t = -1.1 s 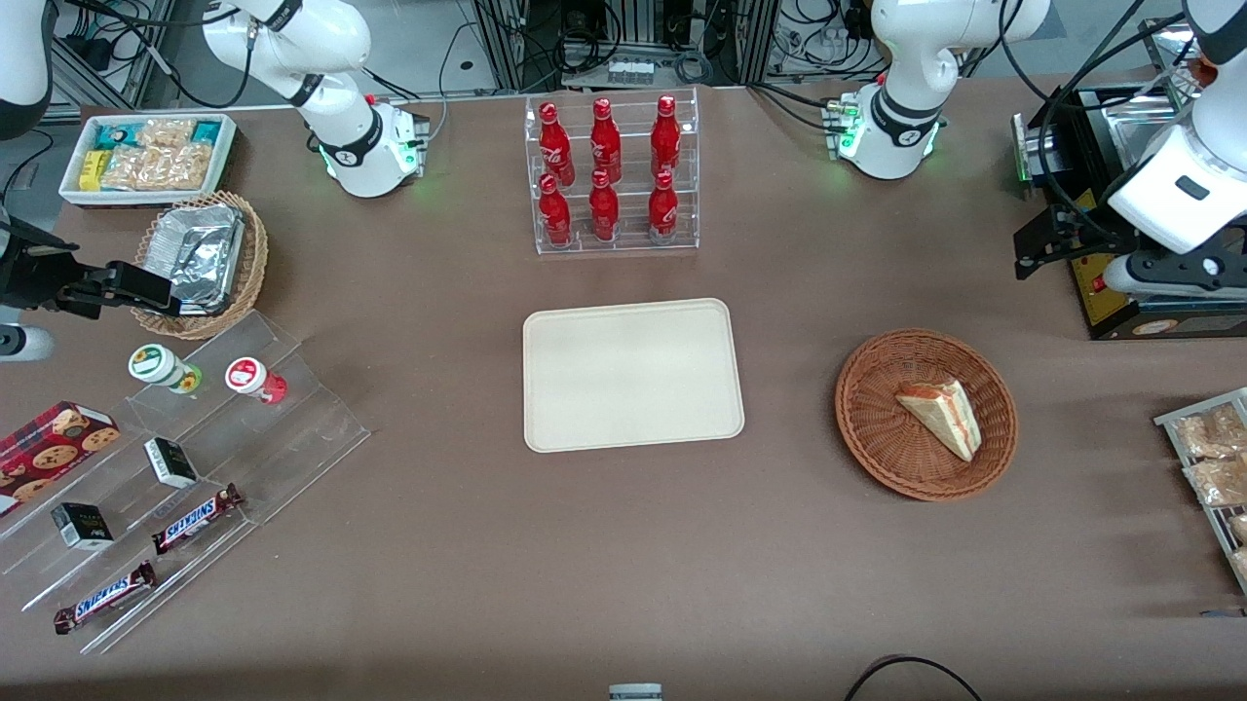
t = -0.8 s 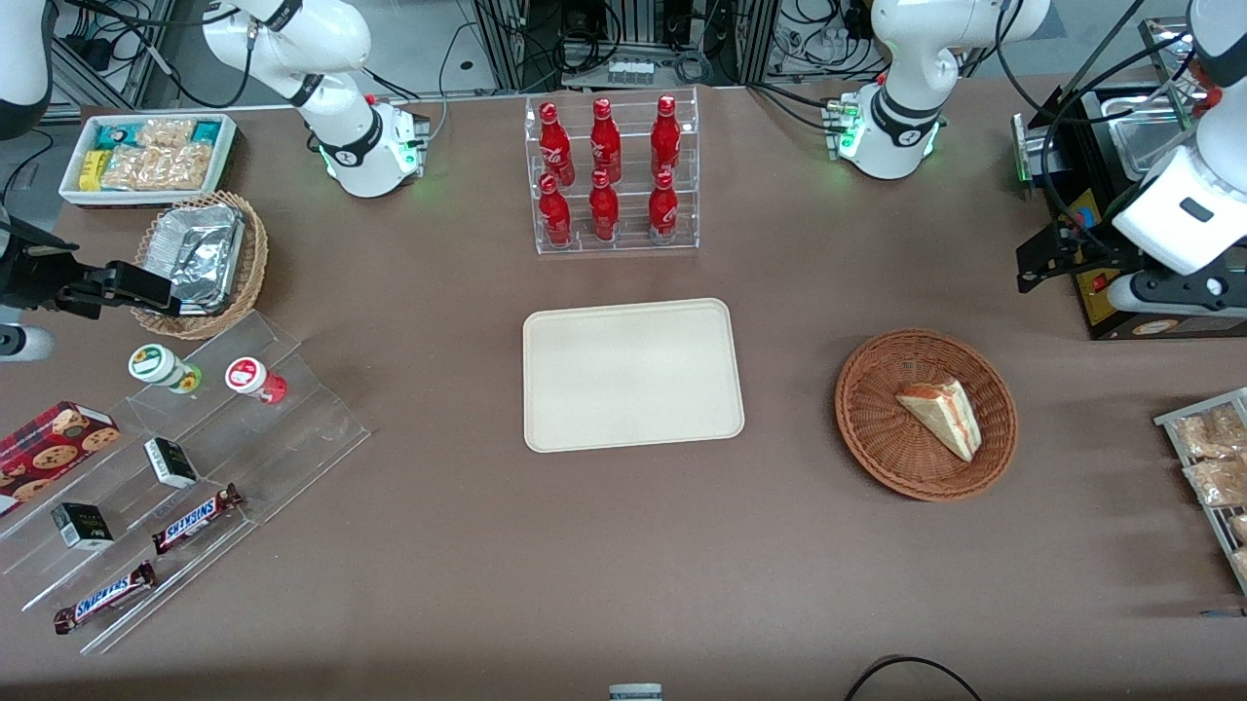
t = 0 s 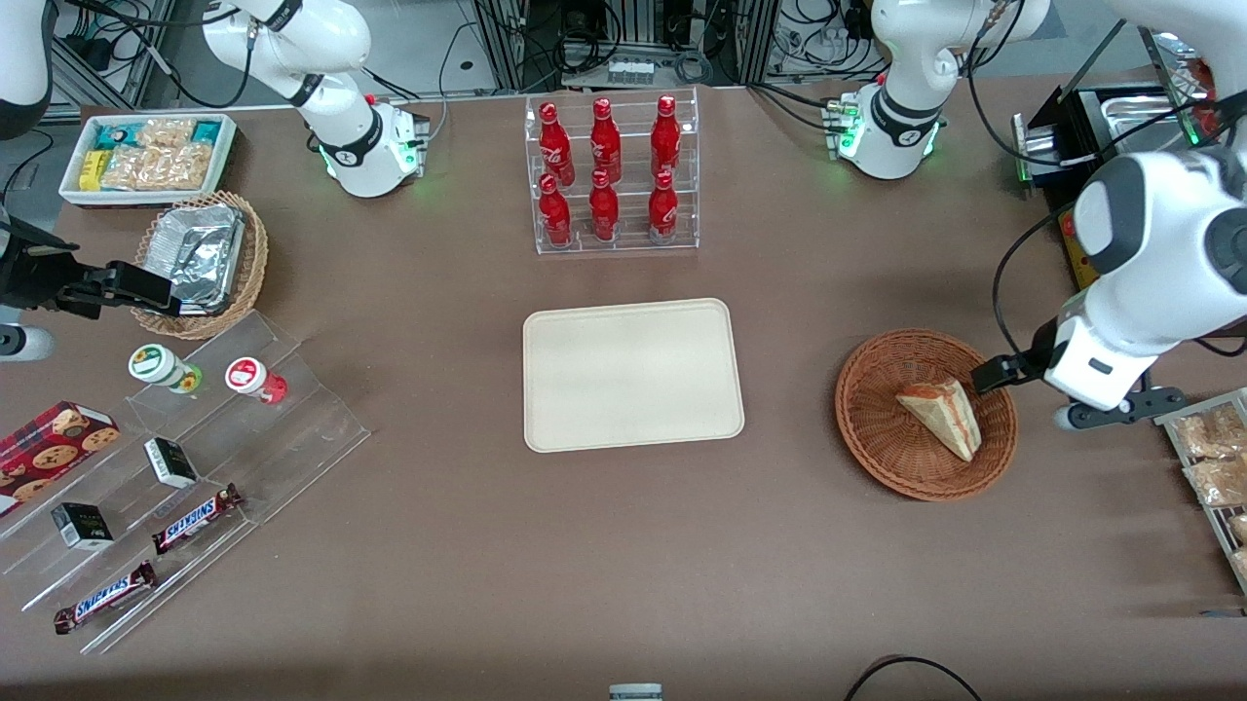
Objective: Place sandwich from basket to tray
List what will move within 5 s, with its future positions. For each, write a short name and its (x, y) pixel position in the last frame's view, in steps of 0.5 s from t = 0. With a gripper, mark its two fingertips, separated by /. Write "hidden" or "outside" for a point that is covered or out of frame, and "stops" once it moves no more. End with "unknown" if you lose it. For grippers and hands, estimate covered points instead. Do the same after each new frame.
triangular sandwich: (943, 415) (943, 415) (943, 415) (943, 415) (950, 416) (892, 411) (789, 399) (727, 392) (697, 390) (673, 386) (649, 383)
gripper: (979, 389)/(1041, 376) (947, 407)/(994, 382) (935, 407)/(979, 381) (927, 413)/(967, 388) (942, 415)/(957, 406) (909, 388)/(919, 385) (770, 365)/(780, 363) (709, 367)/(719, 366) (693, 363)/(702, 363) (671, 366)/(680, 366) (645, 365)/(653, 365)

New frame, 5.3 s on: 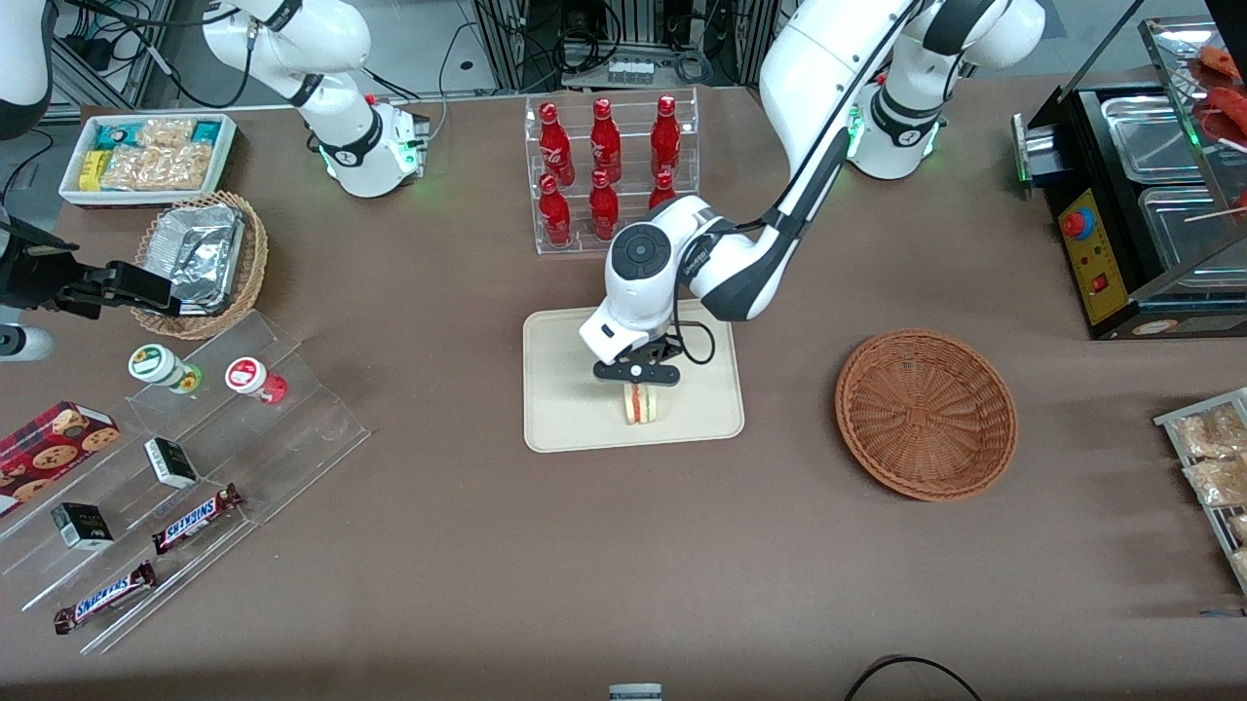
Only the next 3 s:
gripper: (636, 363)/(645, 363) (618, 361)/(659, 364) (661, 363)/(722, 359) (794, 349)/(863, 340) (945, 328)/(1018, 325) (998, 282)/(1074, 283) (1030, 287)/(1108, 287)

